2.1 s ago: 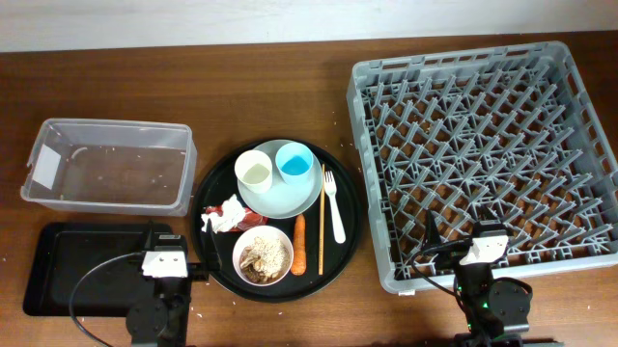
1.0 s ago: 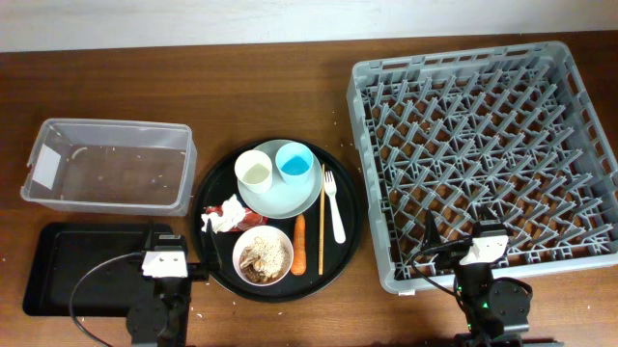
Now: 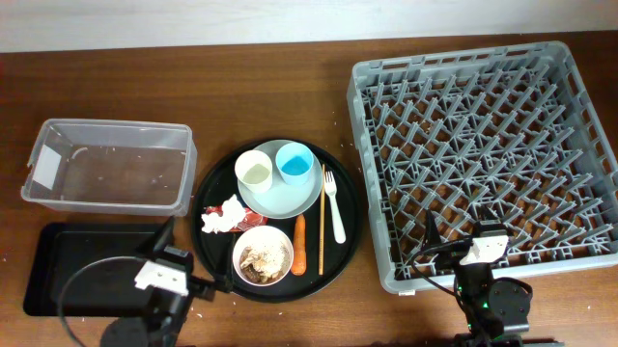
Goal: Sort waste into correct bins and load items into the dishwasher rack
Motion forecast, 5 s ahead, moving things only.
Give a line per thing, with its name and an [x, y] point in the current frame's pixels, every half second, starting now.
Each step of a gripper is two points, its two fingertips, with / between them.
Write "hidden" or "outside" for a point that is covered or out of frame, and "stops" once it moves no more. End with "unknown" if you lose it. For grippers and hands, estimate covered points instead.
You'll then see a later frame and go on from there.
crumpled white napkin: [224, 216] [224, 216] [224, 216] hidden hidden hidden hidden hidden [180, 170] stops
robot's left gripper: [175, 217]/[230, 234] [188, 208]/[200, 209] [196, 215]/[214, 214] [215, 210]/[234, 211] [214, 217]/[238, 218] [218, 218]/[218, 218] [147, 170]/[147, 170] [178, 164]/[182, 163] [157, 184]/[171, 178] [126, 263]/[126, 263] [163, 238]/[163, 237]

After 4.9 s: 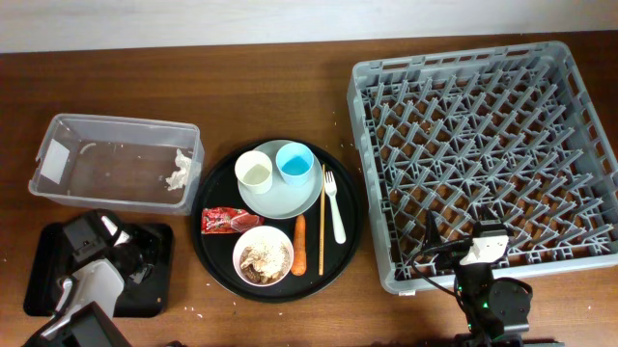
red snack wrapper: [232, 220] [232, 220] [232, 220] [232, 220] [232, 220] [232, 220] [233, 222] [234, 223] [233, 225] [233, 226] [216, 214]
clear plastic bin: [119, 164] [119, 164] [119, 164] [119, 164] [121, 156] [125, 147] [123, 152] [121, 158] stops
robot's left gripper: [160, 243]/[160, 243] [171, 225]/[173, 223] [165, 211]/[170, 207] [199, 220]/[219, 204] [215, 228]/[236, 199] [216, 237]/[234, 208] [200, 209]/[230, 201] [218, 209]/[246, 221] [235, 219]/[235, 219] [208, 212]/[236, 235] [227, 226]/[232, 232]

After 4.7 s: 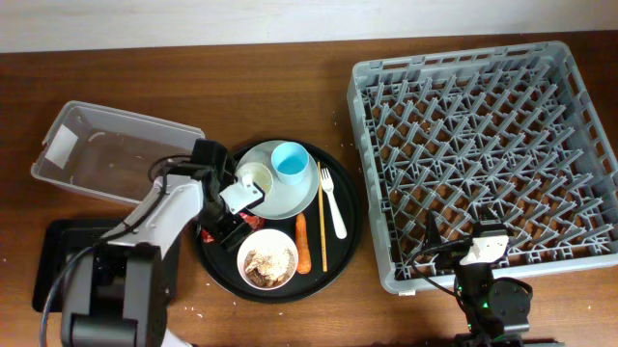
red snack wrapper: [233, 227] [204, 206] [170, 186] [145, 175] stops
pink bowl: [267, 259] [267, 259] [267, 259] [267, 259] [267, 259] [267, 259] [267, 259] [267, 259] [267, 259] [266, 258] [256, 251]
white cup: [254, 179] [257, 174] [259, 171] [259, 171] [259, 171] [259, 171] [259, 171] [259, 171] [259, 171] [260, 170] [269, 168]
blue cup: [290, 162] [293, 161] [295, 161] [295, 161] [295, 161] [295, 161] [295, 161] [295, 161] [295, 161] [296, 162] [306, 165]
robot's left gripper: [218, 217]/[241, 242] [222, 225]/[222, 225] [190, 143]/[190, 143] [93, 173]/[131, 159] [107, 190]/[107, 190] [87, 172]/[87, 172] [155, 226]/[155, 226] [166, 225]/[166, 225] [299, 252]/[300, 252] [288, 246]/[305, 249] [271, 249]/[286, 251]

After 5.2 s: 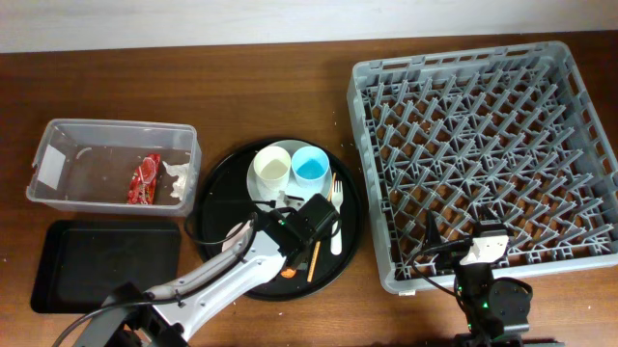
pink bowl: [252, 249] [252, 249] [253, 249] [253, 249] [248, 244] [211, 238] [129, 233] [111, 247] [102, 236] [150, 251] [144, 251]
robot's left gripper: [268, 246]/[283, 249] [272, 249]/[288, 251] [276, 246]/[290, 247] [278, 244]/[284, 244] [278, 246]/[278, 246] [236, 222]/[236, 222] [147, 210]/[147, 210] [123, 224]/[123, 224] [113, 224]/[113, 224] [100, 227]/[100, 227] [141, 219]/[163, 208]

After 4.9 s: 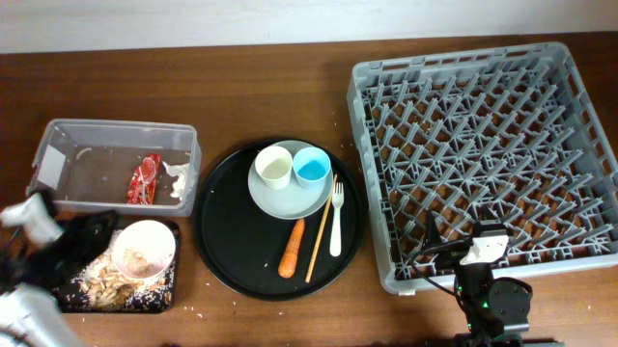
pink bowl: [144, 251] [145, 251] [147, 250] [150, 249] [149, 249] [145, 250] [141, 254] [140, 258] [136, 252] [120, 239] [113, 231]
robot's left gripper: [110, 219]/[118, 212] [142, 243]/[161, 231] [159, 241]/[169, 234] [162, 231]/[177, 221] [170, 238]/[181, 230] [162, 238]/[174, 229] [161, 239]/[169, 233] [156, 245]/[169, 236] [157, 234]/[157, 234] [122, 220]/[122, 220] [103, 230]/[103, 230]

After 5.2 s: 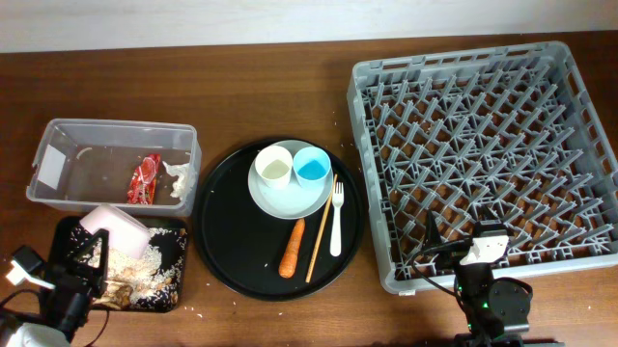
pink bowl: [116, 231] [154, 196] [230, 225] stops
carrot: [292, 249] [292, 249] [292, 249] [292, 245] [293, 242] [294, 238] [174, 255] [124, 264] stops
robot's left gripper: [106, 231]/[106, 231] [158, 185]/[158, 185] [253, 220]/[253, 220] [246, 214]/[277, 216] [283, 242]/[306, 248] [288, 243]/[297, 245] [128, 238]/[136, 229] [121, 270]/[124, 261] [116, 276]/[123, 249] [158, 213]/[173, 203] [241, 189]/[256, 186]

